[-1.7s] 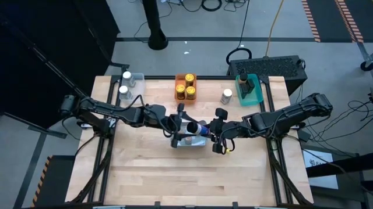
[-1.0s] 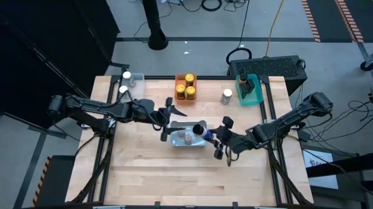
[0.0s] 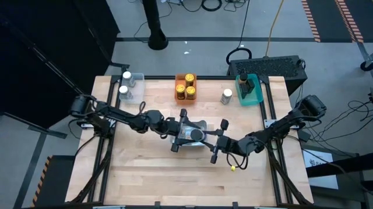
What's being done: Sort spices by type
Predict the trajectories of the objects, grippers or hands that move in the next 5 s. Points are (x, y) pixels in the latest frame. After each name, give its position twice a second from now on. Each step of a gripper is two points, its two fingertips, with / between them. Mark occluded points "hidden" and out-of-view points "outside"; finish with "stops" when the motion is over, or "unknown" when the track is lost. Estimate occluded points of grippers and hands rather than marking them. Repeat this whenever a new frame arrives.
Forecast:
black-capped spice bottle with blue label: (197, 135) (196, 134) (195, 132) (195, 130) (187, 130) (188, 129) (190, 130) (209, 118) (227, 105) (246, 93) hidden
robot's left gripper: (201, 129)/(198, 141) (206, 132)/(203, 143) (206, 133)/(204, 141) (201, 127)/(200, 135) (191, 126)/(190, 133) (193, 125)/(193, 133) (195, 125)/(194, 133) (195, 125)/(195, 133) (193, 116)/(193, 129) (178, 99)/(181, 112) (171, 97)/(175, 110)
robot's right gripper: (198, 138)/(200, 132) (198, 139)/(200, 132) (198, 140)/(201, 131) (202, 139)/(206, 128) (203, 136)/(207, 125) (191, 139)/(196, 124) (188, 136)/(192, 122) (186, 132)/(189, 121) (191, 126)/(194, 118) (232, 90)/(239, 88) (249, 91)/(256, 93)

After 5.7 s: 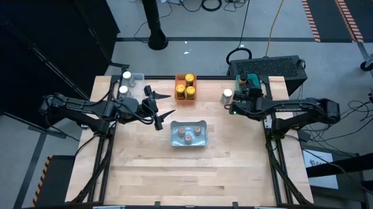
white-capped spice bottle: (226, 96) (226, 96) (226, 96) (226, 96) (226, 96) (226, 96) (226, 96) (226, 96) (225, 96) (202, 98) (173, 110)
robot's left gripper: (171, 96)/(175, 109) (171, 96)/(175, 110) (169, 100)/(173, 114) (159, 101)/(163, 113) (145, 96)/(151, 108) (144, 97)/(149, 108) (144, 97)/(149, 109) (144, 97)/(149, 109) (145, 99)/(149, 111) (156, 107)/(159, 119) (165, 109)/(168, 123)
robot's right gripper: (248, 87)/(254, 88) (244, 89)/(253, 91) (242, 89)/(252, 90) (220, 80)/(230, 77) (227, 91)/(236, 86) (224, 92)/(232, 87) (225, 97)/(234, 92) (223, 97)/(229, 94) (223, 96)/(228, 93) (204, 98)/(208, 94) (177, 110)/(180, 105)

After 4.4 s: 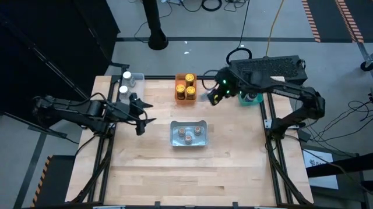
white-capped spice bottle: (209, 95) (175, 110) (167, 109) (166, 111) (163, 118) (157, 130) (161, 132) (169, 131) (174, 131) (175, 129) (182, 123)
robot's left gripper: (153, 106)/(156, 118) (165, 111)/(167, 124) (165, 103)/(169, 115) (167, 107)/(170, 114) (169, 110)/(172, 118) (164, 128)/(163, 138) (170, 126)/(169, 136) (177, 128)/(176, 137) (182, 128)/(182, 137) (181, 120)/(182, 133) (171, 113)/(172, 127)
robot's right gripper: (212, 95)/(217, 92) (180, 110)/(184, 105) (173, 110)/(176, 106) (172, 112)/(175, 108) (171, 111)/(174, 100) (174, 133)/(174, 119) (169, 137)/(169, 122) (168, 137)/(168, 122) (169, 136)/(168, 126) (170, 132)/(170, 123) (180, 123)/(181, 115)

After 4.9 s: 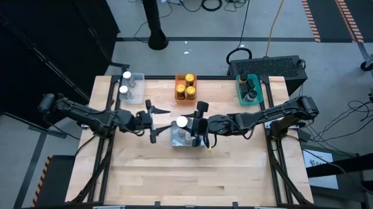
white-capped spice bottle: (182, 123) (182, 121) (182, 118) (182, 119) (182, 118) (170, 99) (143, 85) (137, 87) (134, 89) stops
robot's left gripper: (171, 112)/(173, 125) (175, 114)/(176, 128) (185, 108)/(186, 122) (187, 110)/(188, 123) (187, 111)/(188, 121) (171, 91)/(177, 98) (141, 77)/(149, 80) (125, 77)/(133, 76) (127, 81)/(135, 81) (128, 84)/(136, 83) (129, 85)/(137, 84)
robot's right gripper: (180, 125)/(181, 117) (180, 120)/(182, 113) (180, 120)/(182, 113) (180, 121)/(182, 113) (180, 121)/(182, 113) (183, 112)/(190, 100) (184, 110)/(191, 99) stops

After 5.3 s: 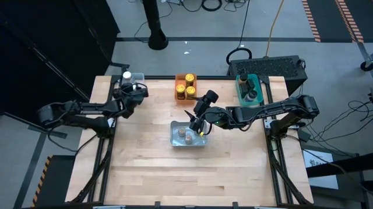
robot's left gripper: (129, 83)/(137, 83) (154, 99)/(159, 106) (144, 109)/(146, 118) (141, 106)/(142, 110) (137, 106)/(138, 110) (143, 109)/(144, 113) stops
robot's right gripper: (185, 109)/(192, 98) (181, 119)/(186, 106) (188, 117)/(192, 104) (217, 111)/(221, 97) (237, 113)/(241, 101) (242, 123)/(244, 109) stops

